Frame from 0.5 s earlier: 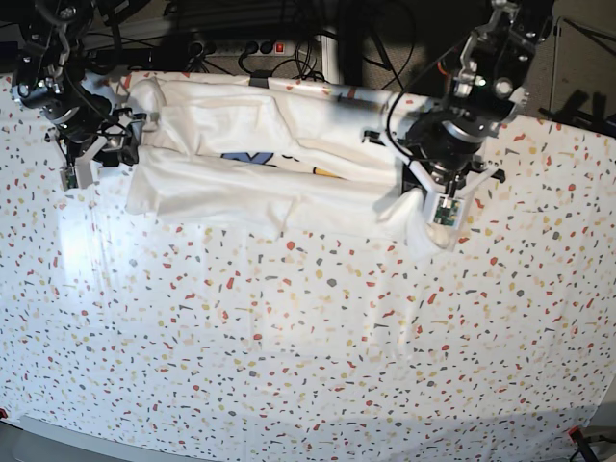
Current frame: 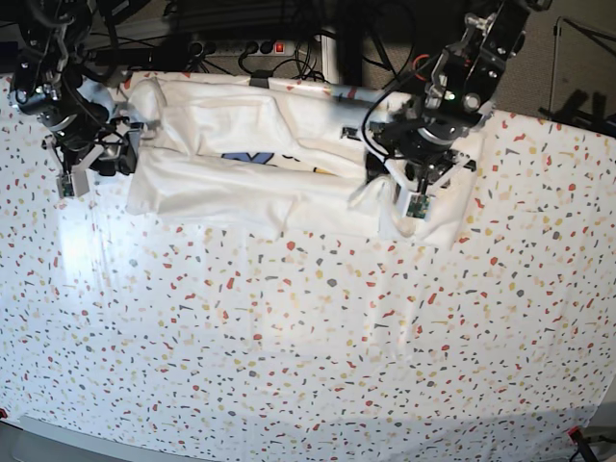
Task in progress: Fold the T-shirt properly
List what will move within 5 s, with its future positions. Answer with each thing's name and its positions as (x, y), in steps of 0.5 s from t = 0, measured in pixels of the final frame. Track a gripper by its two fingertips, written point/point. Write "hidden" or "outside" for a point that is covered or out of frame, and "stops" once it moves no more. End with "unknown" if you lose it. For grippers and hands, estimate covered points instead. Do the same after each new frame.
white T-shirt: (301, 163) (296, 162) (292, 162) (286, 161) (281, 160) (281, 160) (282, 160) (261, 159) (250, 159) (306, 168) (335, 175)
robot's left gripper: (395, 189)/(370, 182) (356, 223)/(327, 212) (359, 209)/(323, 190) (382, 230)/(344, 209) (444, 242)/(407, 224) (443, 241)/(406, 223) (443, 241)/(406, 223) (443, 234)/(407, 216) (443, 234)/(407, 216) (455, 194)/(422, 175) (455, 182)/(424, 164)
robot's right gripper: (138, 181)/(122, 185) (138, 186)/(121, 190) (138, 185)/(121, 189) (137, 189)/(121, 193) (134, 184)/(119, 187) (148, 172)/(135, 173) (168, 167)/(161, 167) (117, 178)/(116, 178) (117, 186)/(116, 186) (245, 218)/(243, 219) (378, 227)/(377, 229)

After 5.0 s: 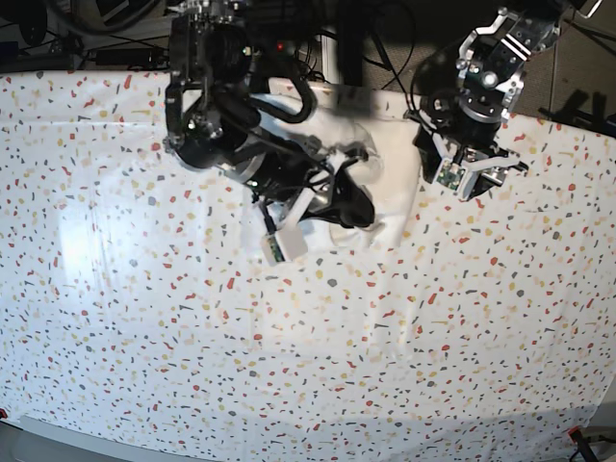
white T-shirt: (335, 175) (340, 177) (345, 179) (344, 177) (342, 176) (343, 181) (344, 187) (358, 195) stops
robot's left gripper: (455, 182)/(424, 164) (453, 182)/(423, 163) (508, 196)/(478, 179) (550, 228)/(515, 219) (419, 201)/(406, 195) (373, 182)/(373, 182) (407, 170)/(406, 170) (407, 228)/(407, 228) (415, 267)/(415, 267) (446, 181)/(446, 181) (441, 44)/(441, 44)
robot's right gripper: (378, 227)/(377, 229) (443, 215)/(442, 216) (464, 210)/(443, 228) (474, 246)/(452, 270) (333, 276)/(332, 277) (318, 256)/(317, 256) (293, 235)/(292, 235) (318, 181)/(317, 181) (331, 203)/(330, 203) (205, 131)/(203, 131) (188, 13)/(187, 13)

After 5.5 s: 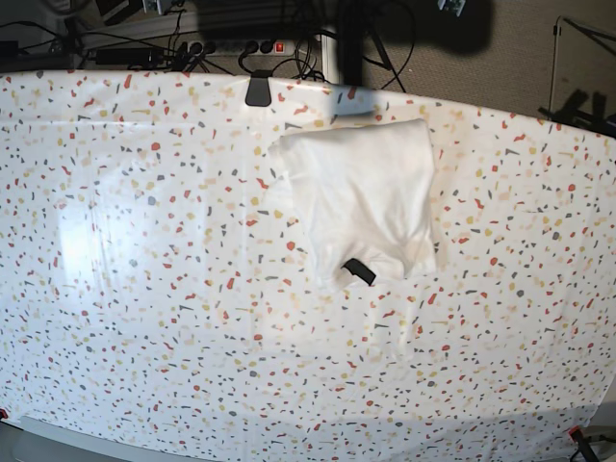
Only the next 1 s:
robot's right gripper: outside (188, 6)/(187, 6) (214, 3)/(213, 3)

